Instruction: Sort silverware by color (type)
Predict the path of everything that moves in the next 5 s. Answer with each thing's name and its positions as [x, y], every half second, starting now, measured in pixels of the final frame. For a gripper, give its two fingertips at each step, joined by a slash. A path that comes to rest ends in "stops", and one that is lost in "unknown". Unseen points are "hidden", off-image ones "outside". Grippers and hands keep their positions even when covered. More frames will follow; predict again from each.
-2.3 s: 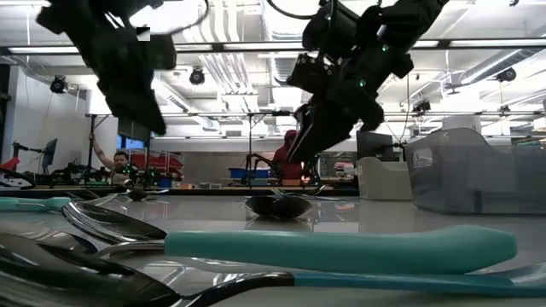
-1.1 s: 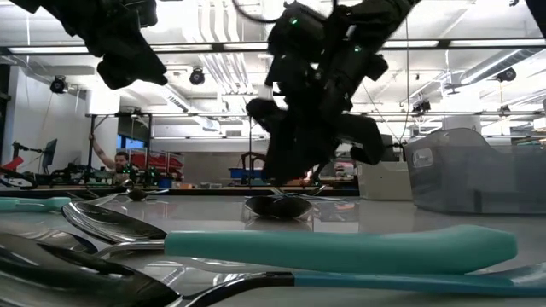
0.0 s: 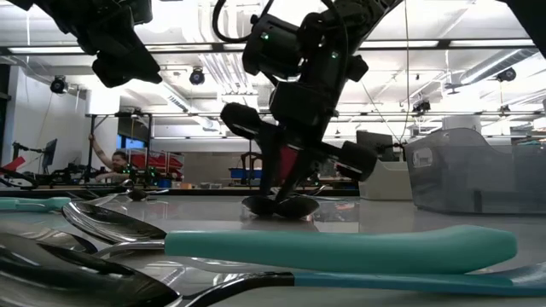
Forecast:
small silver spoon: [267, 206] [268, 206] [270, 206] [268, 206] [267, 206] [266, 206] [265, 206] [265, 206] [265, 206] [268, 206] [263, 184]
robot's right gripper: [271, 207]/[262, 203] [281, 224]/[272, 221] [277, 203]/[271, 202] [281, 200]/[275, 199] [273, 212]/[267, 211] [254, 196]/[249, 194] [269, 203]/[263, 202] [267, 203]/[262, 201] [270, 216]/[264, 214] [294, 220]/[289, 219] [270, 203]/[270, 203]

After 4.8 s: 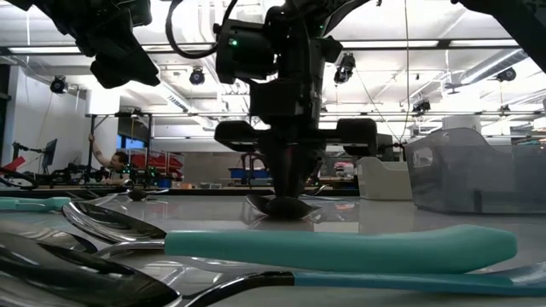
small silver spoon: [272, 206] [249, 153] [307, 79] [381, 90] [444, 121] [473, 181] [478, 196] stops
robot's left gripper: [157, 84]/[155, 76] [156, 84]/[155, 76] [153, 96]/[152, 88] [156, 88]/[155, 80] [165, 77]/[163, 68] [167, 73]/[166, 64] [167, 74]/[165, 65] [164, 77]/[162, 68] [155, 81]/[152, 72] [164, 67]/[161, 57] [174, 54]/[172, 42]
robot's right gripper: [286, 218]/[285, 218] [262, 155]/[261, 155] [307, 76]/[307, 76] [394, 92]/[394, 92] [449, 123]/[449, 123] [455, 131]/[453, 135] [392, 95]/[388, 106] [351, 155]/[345, 159] [330, 181]/[326, 185] [308, 148]/[303, 156] [343, 235]/[327, 240]

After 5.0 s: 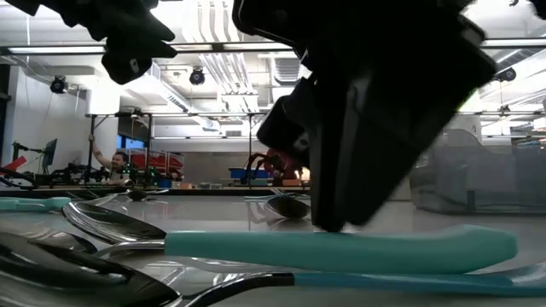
spoon with thick mint handle: [269, 248] [253, 249] [236, 249] [217, 243] [204, 243] [196, 247] [196, 247] [194, 247] [188, 247] [176, 235] [203, 172]
large silver spoon: [229, 236] [229, 236] [227, 236] [217, 235] [207, 235] stops
robot's right gripper: [343, 235]/[327, 240] [293, 184]/[268, 194] [273, 172]/[247, 190] [250, 248]/[238, 244] [250, 249]/[245, 247] [240, 153]/[240, 153] [260, 151]/[243, 163] [295, 272]/[275, 263] [291, 288]/[276, 279] [239, 222]/[228, 220] [271, 138]/[261, 139]

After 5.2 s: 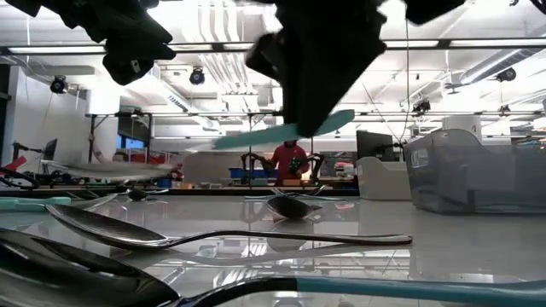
spoon with thick mint handle: [213, 147] [294, 113] [357, 120] [388, 148] hidden hidden hidden hidden hidden hidden hidden
robot's left gripper: [172, 55]/[169, 44] [178, 65]/[177, 56] [187, 63]/[190, 57] [191, 54]/[194, 47] [193, 60]/[196, 54] [197, 59]/[200, 53] [197, 58]/[200, 51] [194, 56]/[196, 47] [189, 52]/[190, 42] [183, 42]/[183, 30] [173, 27]/[172, 13]
robot's right gripper: [306, 139]/[298, 140] [332, 102]/[328, 103] [378, 117]/[378, 117] [413, 147]/[415, 146] [429, 152]/[431, 150] [414, 150]/[418, 153] [375, 114]/[374, 122] [371, 110]/[362, 125] [389, 192]/[370, 197] [425, 163]/[375, 180] outside

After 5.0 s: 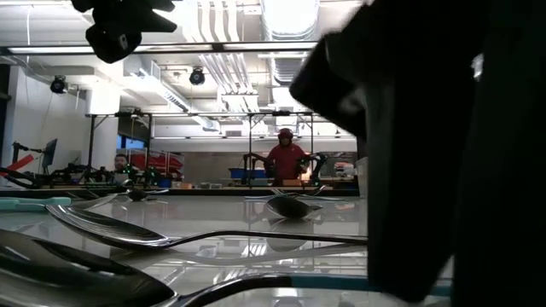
spoon with thin blue handle: [253, 281] [253, 281] [248, 277] [242, 273] [274, 200] [363, 26] [469, 3] [506, 17] hidden hidden hidden
robot's left gripper: [173, 27]/[172, 13] [174, 26]/[173, 12] [174, 27]/[173, 13] [174, 26]/[173, 12] [174, 26]/[173, 12] [176, 26]/[175, 13] [183, 29]/[184, 18] [183, 33]/[187, 26] [183, 32]/[187, 25] [176, 24]/[180, 19] [139, 11]/[145, 9]
robot's right gripper: outside [475, 234]/[369, 222] [387, 261]/[330, 238] outside [374, 277]/[373, 276] [405, 49]/[404, 49] outside outside outside outside outside

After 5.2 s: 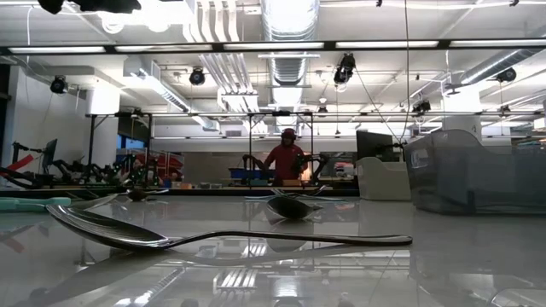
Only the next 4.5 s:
robot's left gripper: [134, 10]/[140, 7] [141, 10]/[147, 7] [142, 9]/[148, 6] [145, 8]/[150, 4] [146, 8]/[151, 3] [160, 1]/outside [161, 38]/[161, 30] [162, 46]/[163, 38] [162, 54]/[163, 46] [165, 57]/[167, 52]
robot's right gripper: outside outside outside outside outside outside [457, 14]/[440, 40] [367, 115]/[345, 122] [271, 203]/[264, 198] [228, 240]/[228, 231]

